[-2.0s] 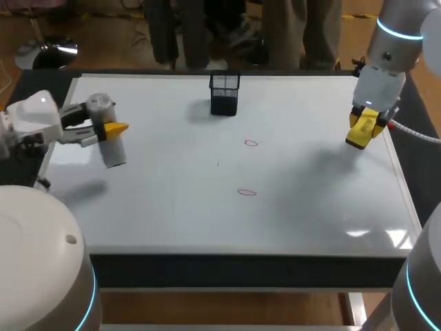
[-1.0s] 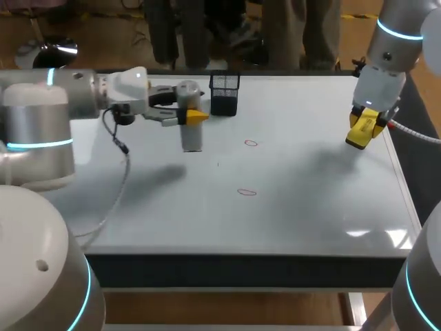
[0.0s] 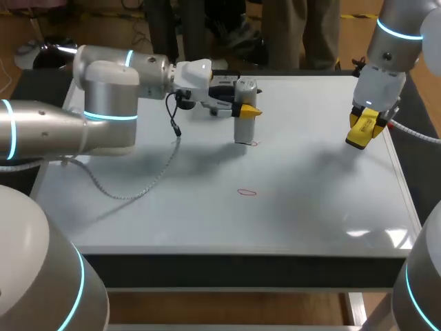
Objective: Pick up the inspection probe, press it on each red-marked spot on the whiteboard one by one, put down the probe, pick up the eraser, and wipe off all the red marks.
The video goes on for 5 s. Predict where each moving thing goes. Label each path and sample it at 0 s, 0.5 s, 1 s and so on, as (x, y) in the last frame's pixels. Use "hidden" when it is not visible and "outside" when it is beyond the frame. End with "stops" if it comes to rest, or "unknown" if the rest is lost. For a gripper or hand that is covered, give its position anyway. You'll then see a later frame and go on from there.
grey inspection probe: (245, 111) (249, 112) (252, 113) (253, 113) (256, 101) (260, 68) (261, 40) (262, 33) stops
yellow whiteboard eraser: (363, 128) (363, 128) (363, 128) (363, 128) (363, 128) (363, 128) (363, 128) (363, 128) (359, 128) (328, 127) (297, 125)
robot's left gripper: (256, 99) (260, 100) (262, 102) (263, 102) (268, 95) (273, 51) (273, 23) stops
robot's right gripper: (365, 129) (365, 129) (365, 129) (365, 129) (365, 129) (365, 129) (365, 129) (365, 129) (365, 129) (346, 124) (300, 123)

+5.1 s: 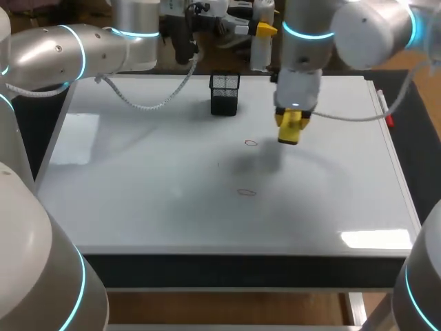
grey inspection probe: (262, 32) hidden hidden hidden hidden hidden (262, 32) (263, 33) (264, 33) (265, 34) (269, 49)
yellow whiteboard eraser: (291, 125) (257, 129) (245, 135) (252, 137) (262, 138) (288, 133) (319, 125) (331, 125) (337, 126) (344, 128) (345, 128)
robot's left gripper: (273, 20) (273, 20) (273, 20) (273, 20) (273, 20) (273, 20) (273, 20) (273, 20) (273, 20) (275, 21) (283, 34)
robot's right gripper: (292, 124) (257, 128) (244, 135) (247, 140) (262, 140) (281, 135) (320, 123) (344, 129) stops

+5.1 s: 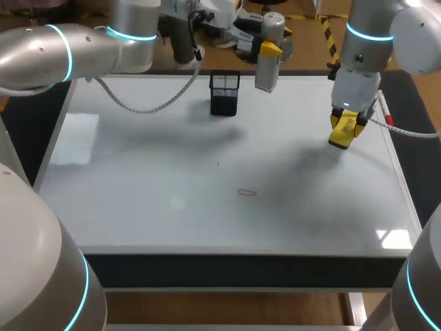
grey inspection probe: (269, 52) (267, 97) (258, 132) (257, 148) (256, 162) (255, 164) (253, 165) (249, 162) (229, 146) (200, 130) (164, 116)
robot's left gripper: (283, 39) (281, 85) (272, 122) (271, 144) (270, 152) (268, 156) (265, 157) (265, 157) (245, 140) (210, 120) (173, 107)

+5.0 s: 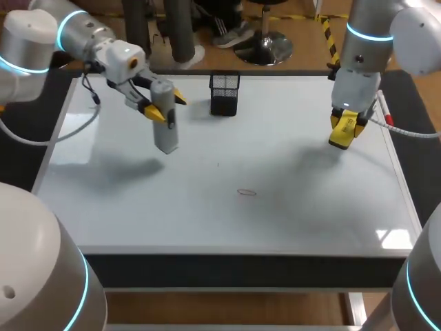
grey inspection probe: (164, 116) (147, 111) stops
yellow whiteboard eraser: (345, 128) (345, 128) (328, 142) (312, 156) (292, 170) (258, 183) (236, 188) (230, 189) (245, 188) (265, 188) (285, 182)
robot's left gripper: (173, 107) (155, 101) stops
robot's right gripper: (347, 129) (347, 129) (347, 129) (330, 143) (293, 172) (257, 186) (228, 188) (230, 189) (245, 189) (266, 190) (289, 185)

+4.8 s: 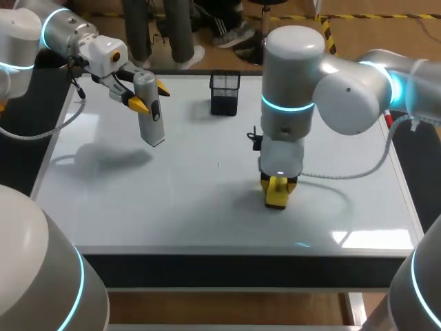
yellow whiteboard eraser: (278, 188) (297, 174) (297, 156) (296, 151) (291, 141) (284, 119) (281, 110) (279, 102) (279, 104) stops
robot's right gripper: (279, 189) (299, 175) (297, 154) (296, 152) (292, 143) (284, 121) (280, 107) (280, 103) (280, 106) (283, 105) (297, 99)

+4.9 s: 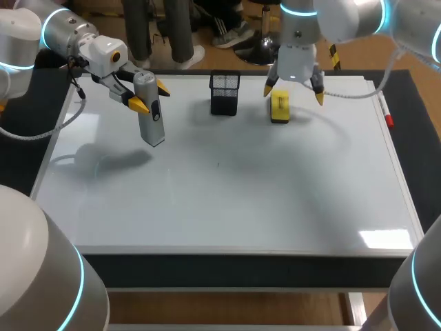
grey inspection probe: (149, 108) (149, 108) (149, 108) (149, 108) (157, 102) (180, 76) (193, 56) (205, 43) (215, 42) (222, 42) (223, 44)
robot's left gripper: (156, 99) (156, 99) (156, 99) (156, 99) (164, 92) (188, 64) (201, 42) (216, 27) (227, 27) (232, 27) (231, 28)
robot's right gripper: (294, 101) (316, 88) (335, 73) (345, 71) stops

